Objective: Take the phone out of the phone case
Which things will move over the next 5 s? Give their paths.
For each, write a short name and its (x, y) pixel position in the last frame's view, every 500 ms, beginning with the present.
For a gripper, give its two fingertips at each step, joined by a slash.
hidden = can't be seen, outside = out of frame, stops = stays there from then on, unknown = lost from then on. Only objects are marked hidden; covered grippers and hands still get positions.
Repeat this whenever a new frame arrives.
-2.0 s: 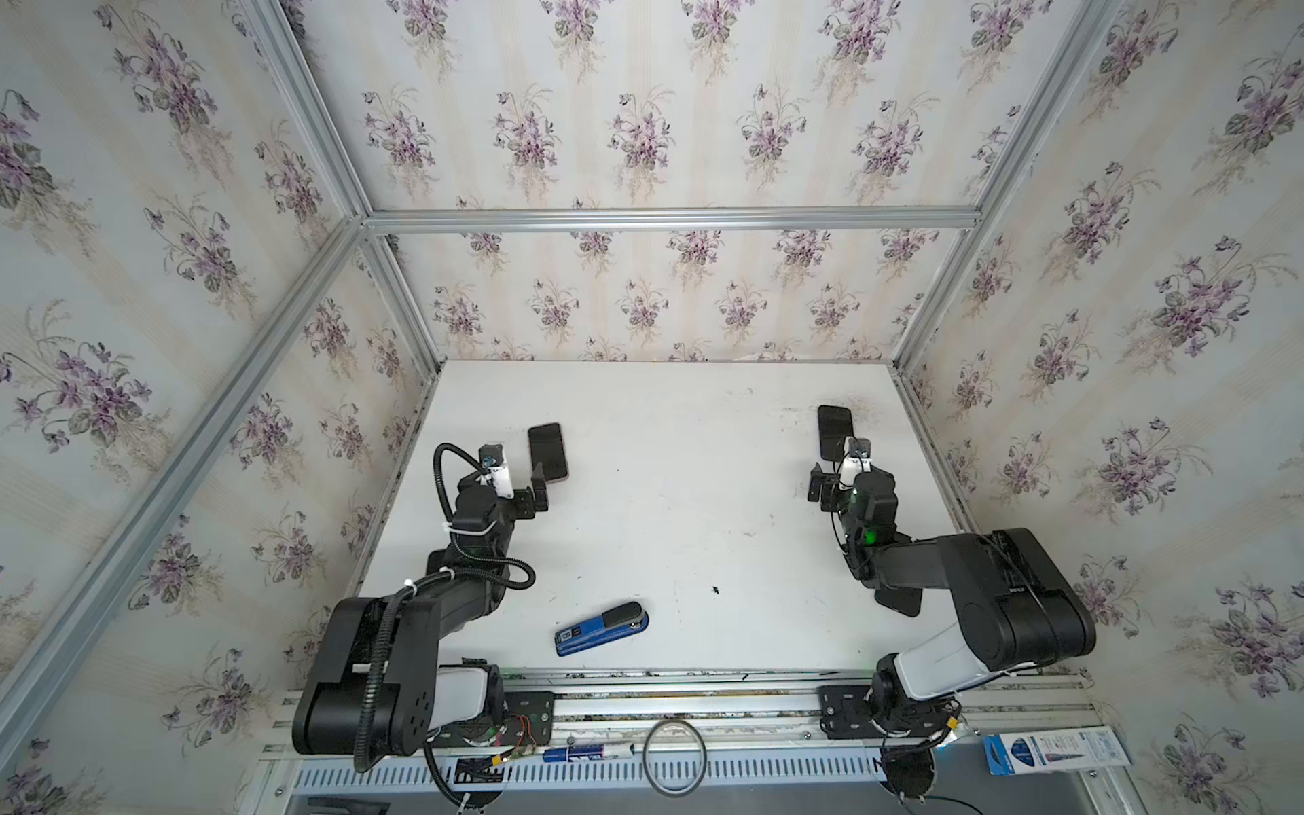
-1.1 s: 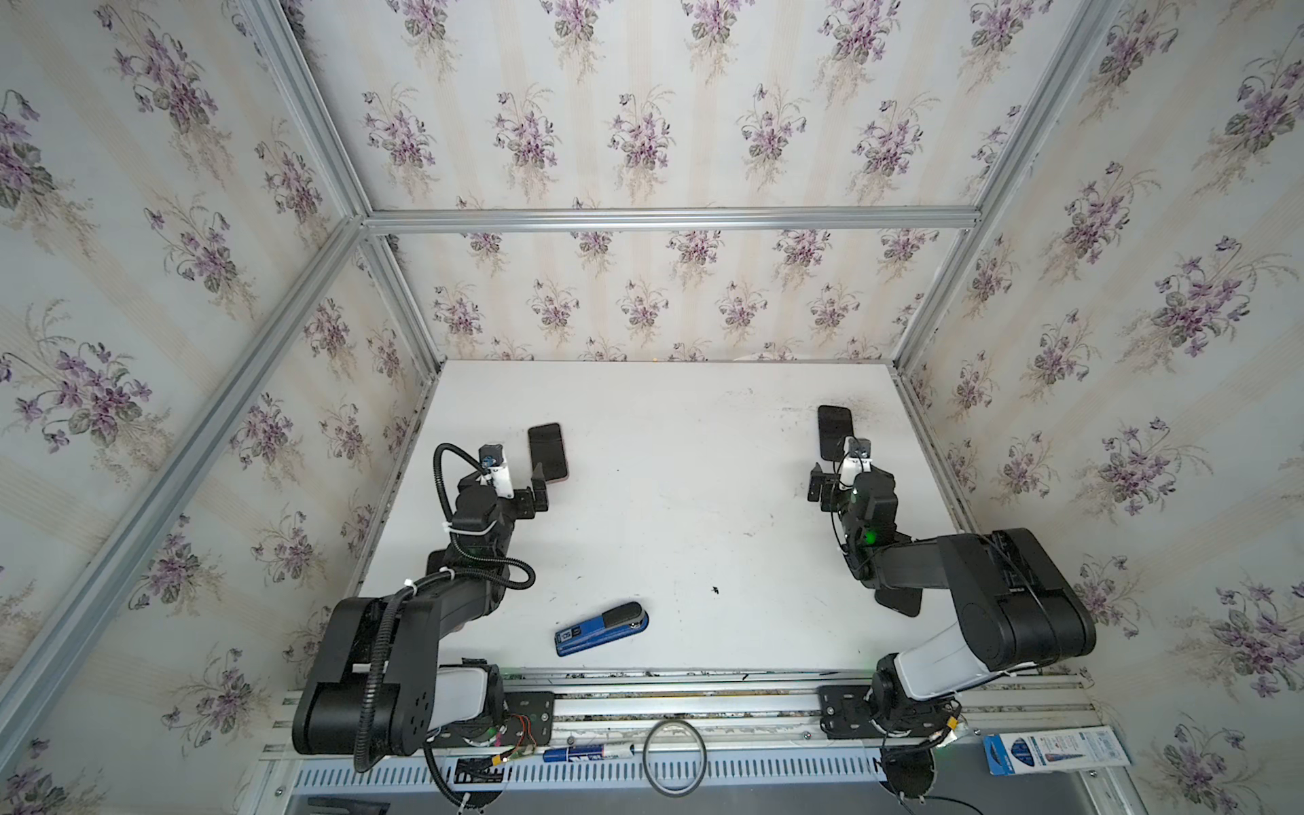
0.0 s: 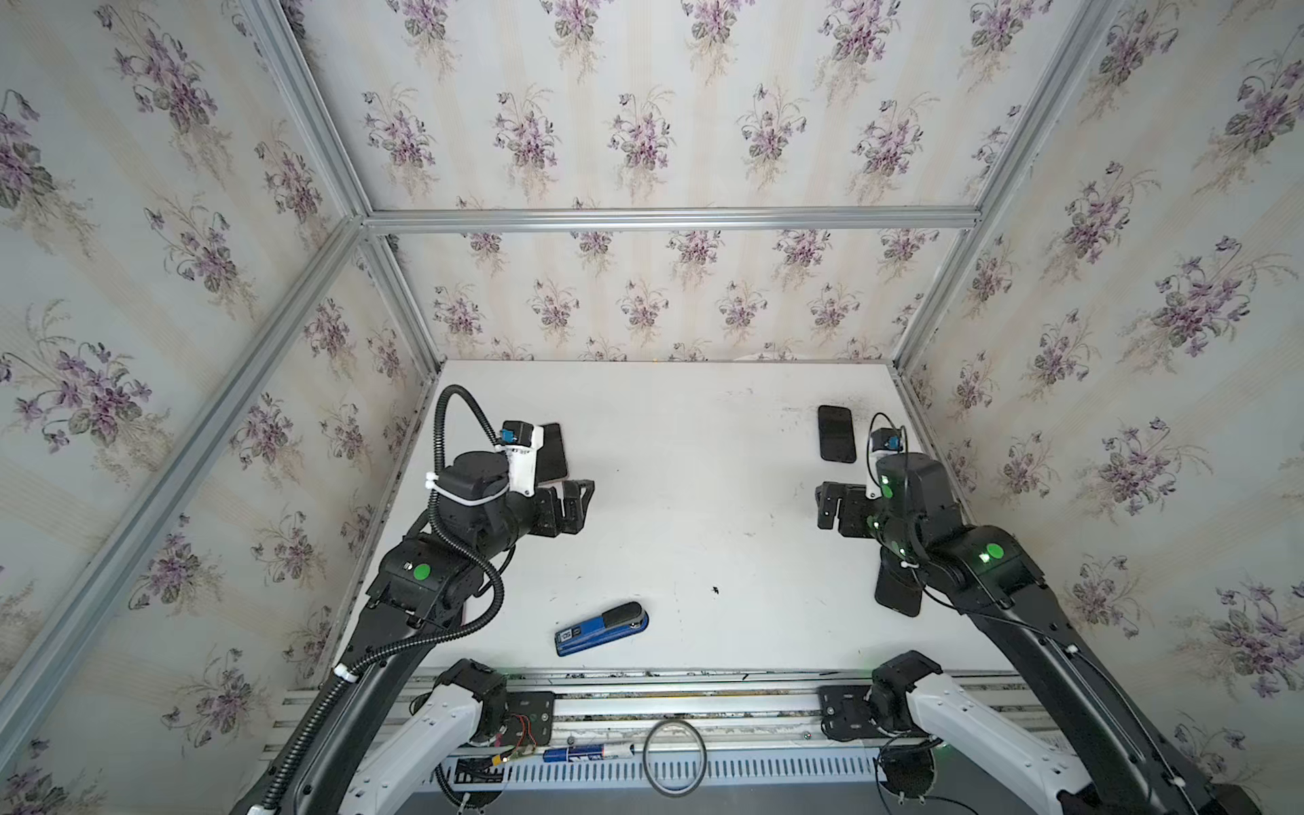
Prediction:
black phone in dark case: (835, 432) (835, 432) (835, 432) (835, 432) (835, 432) (835, 432) (835, 432) (835, 432) (827, 435) (806, 441) (785, 448)
robot's left gripper: (539, 480)/(593, 485) (539, 497)/(592, 508) (549, 463)/(602, 477) (592, 411)/(642, 425) (601, 428)/(648, 444) stops
robot's right gripper: (817, 491)/(876, 495) (800, 490)/(856, 494) (804, 453)/(856, 458) (811, 443)/(859, 448) (816, 447)/(862, 450) (816, 449)/(861, 452) (819, 443)/(861, 448) (820, 445)/(855, 449) (818, 441)/(854, 445) (817, 445)/(850, 450) (787, 460)/(820, 465)

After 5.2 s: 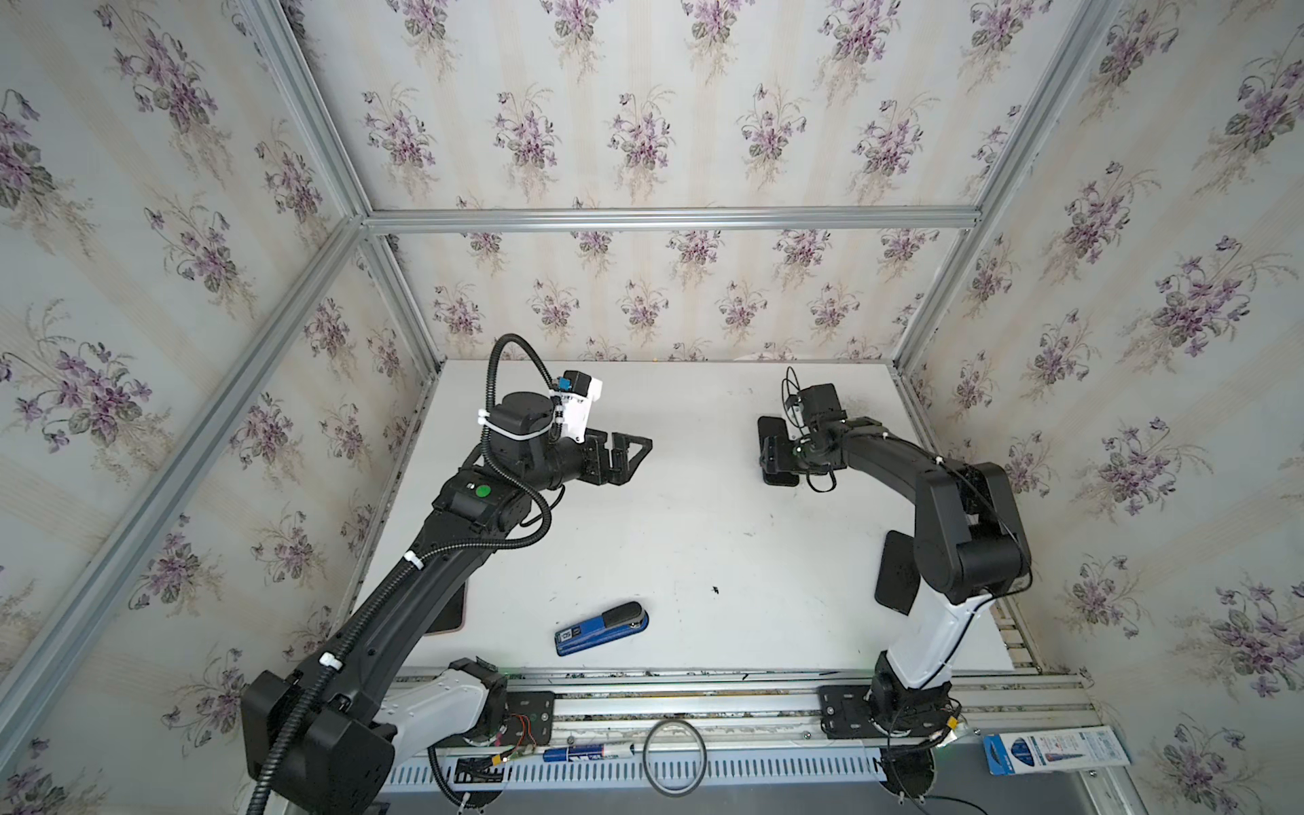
black phone in dark case: (776, 450) (715, 452) (671, 459) (660, 469) (656, 467) (645, 452) (633, 396) (638, 385) stops
robot's left gripper: (608, 436)/(650, 445) (619, 447)/(658, 449) (626, 450)/(658, 448) (635, 452)/(650, 450) (646, 452)/(649, 451) (623, 436)/(627, 436) (608, 371)/(612, 372) stops
robot's right gripper: (762, 461)/(794, 463) (696, 466)/(728, 455) (660, 493)/(691, 472) (652, 501)/(683, 477) (653, 503)/(683, 479) (665, 514)/(705, 484) (713, 514)/(749, 497) (682, 498)/(697, 488) (671, 458)/(677, 449) (669, 438)/(670, 433) (667, 439)/(666, 437)

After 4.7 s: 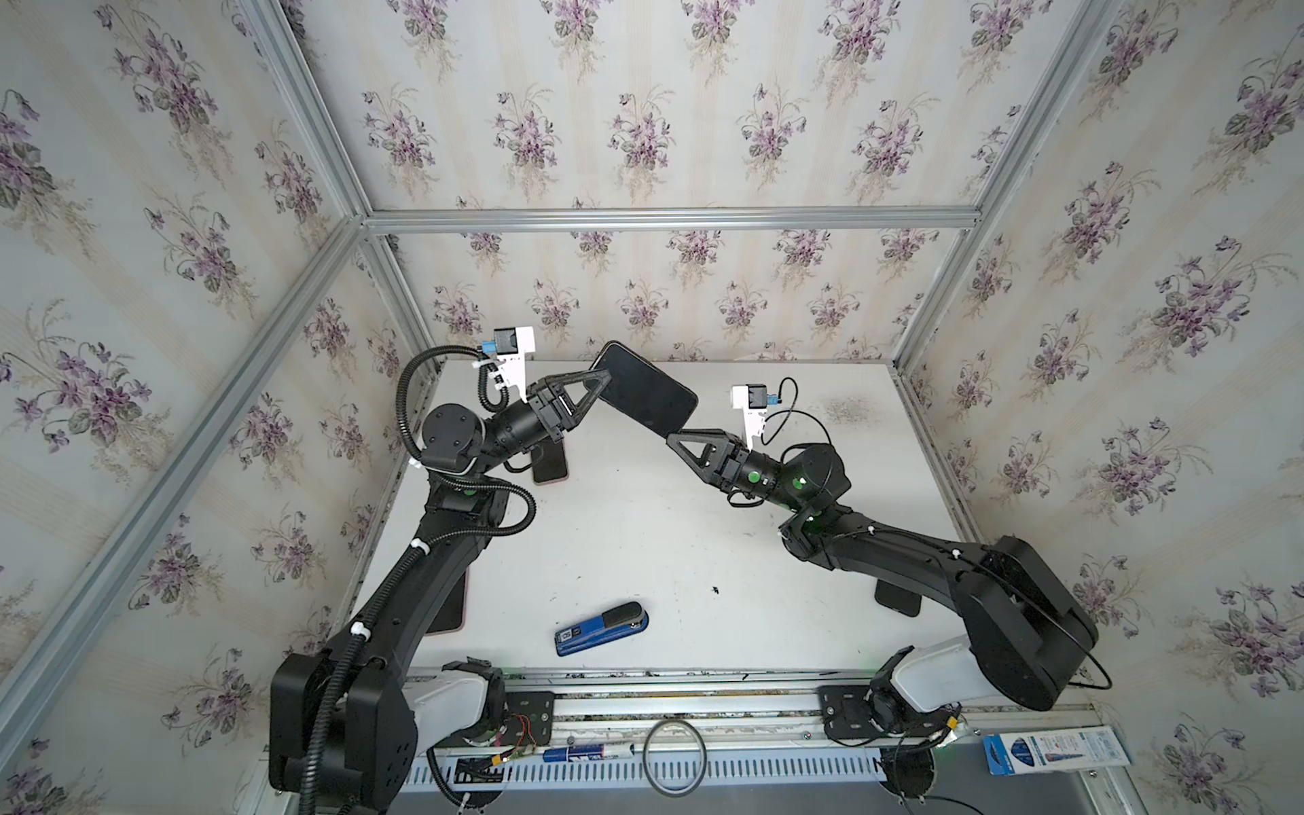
black phone in dark case: (644, 389) (644, 389) (642, 389) (647, 394) (647, 403) (640, 432) (651, 473) (660, 500) stops
robot's left gripper: (607, 373)/(608, 374) (607, 373)/(608, 373) (608, 370)/(609, 371) (617, 369)/(617, 369) (619, 370)/(620, 371) (614, 411)/(616, 414) (638, 457)/(639, 462) (653, 475)/(654, 480) stops
robot's right gripper: (669, 438)/(669, 434) (666, 440)/(665, 439) (659, 447)/(659, 444) (661, 451)/(662, 446) (685, 470)/(702, 443) (713, 493)/(735, 455) (709, 527)/(713, 491) (705, 542)/(704, 511) (697, 544)/(694, 519) (689, 539)/(688, 522) (690, 542)/(690, 536)

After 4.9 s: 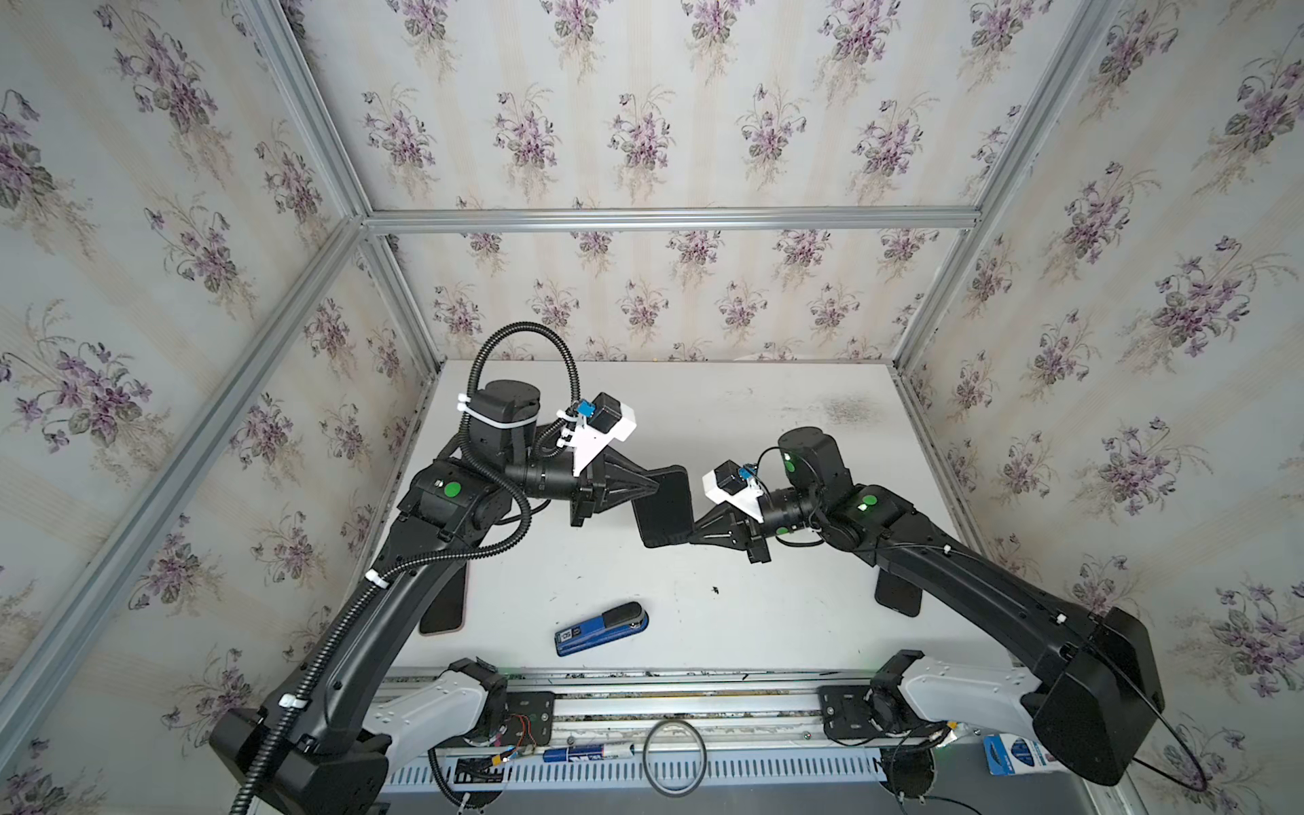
black phone in dark case: (662, 505) (666, 512) (668, 517) (669, 519) (672, 507) (682, 498) (693, 509) (700, 503) stops
robot's left gripper: (655, 479)/(656, 485) (663, 488)/(664, 493) (672, 488)/(673, 493) (675, 486)/(675, 491) (673, 475)/(674, 480) (677, 455)/(680, 457) (679, 471)/(682, 471) (685, 470)/(686, 468) (678, 469)/(679, 467) stops
robot's right gripper: (689, 539)/(689, 535) (690, 553)/(689, 546) (681, 553)/(679, 546) (688, 533)/(692, 507) (719, 502)/(748, 473) (747, 524)/(780, 514) (738, 553)/(768, 549) (728, 552)/(749, 553) (723, 542)/(738, 548) stops

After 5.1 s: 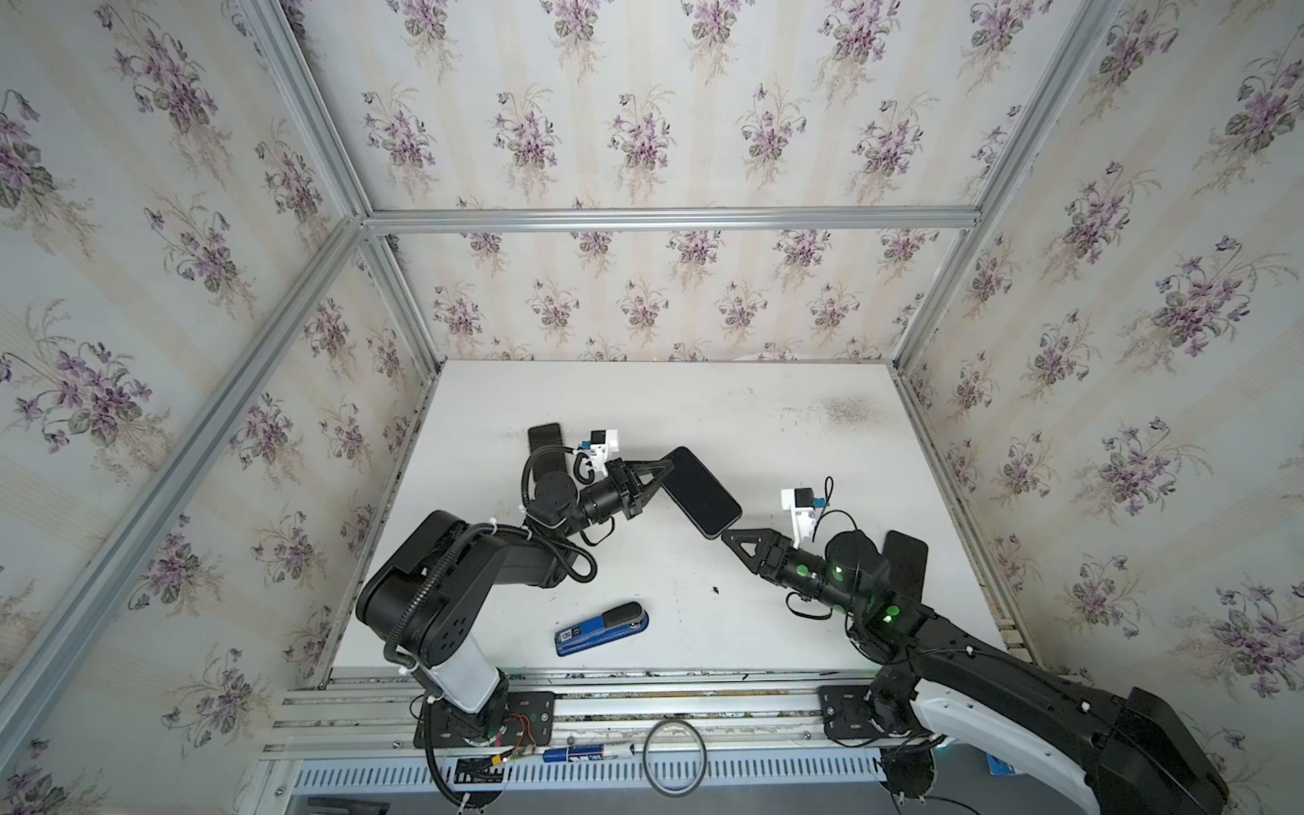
black phone in dark case: (699, 493) (701, 495) (702, 499) (707, 504) (710, 508) (717, 519) (725, 531) (727, 539) stops
robot's left gripper: (674, 470)/(674, 467) (674, 473)/(674, 470) (676, 476)/(676, 473) (676, 493)/(677, 474) (666, 487)/(680, 468) (663, 485)/(689, 473) (673, 497)/(716, 519) (695, 524)/(733, 560) (704, 530)/(741, 568) stops
robot's right gripper: (723, 534)/(732, 540) (725, 527)/(734, 534) (724, 518)/(726, 521) (731, 521)/(732, 523) (735, 525)/(736, 526) (737, 532)/(738, 534) (742, 540)/(743, 543) (743, 549)/(745, 551) stops

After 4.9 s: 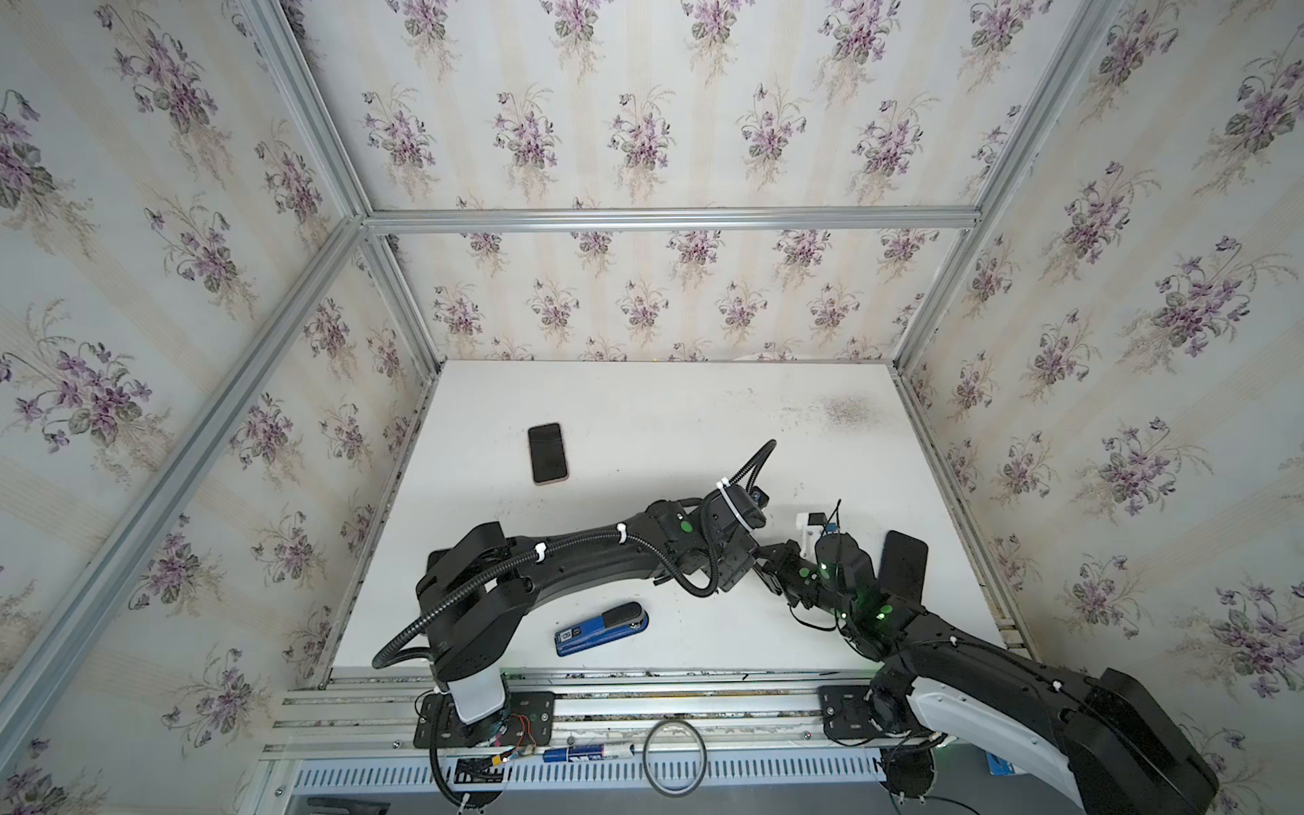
robot's left gripper: (708, 533)/(739, 564) (710, 531)/(734, 555) (709, 523)/(731, 547) (715, 525)/(732, 544) (722, 524)/(739, 543) (729, 530)/(747, 553) (729, 531)/(752, 564) (727, 531)/(751, 572) (724, 529)/(747, 570) (723, 514)/(745, 550) (739, 539)/(742, 546)

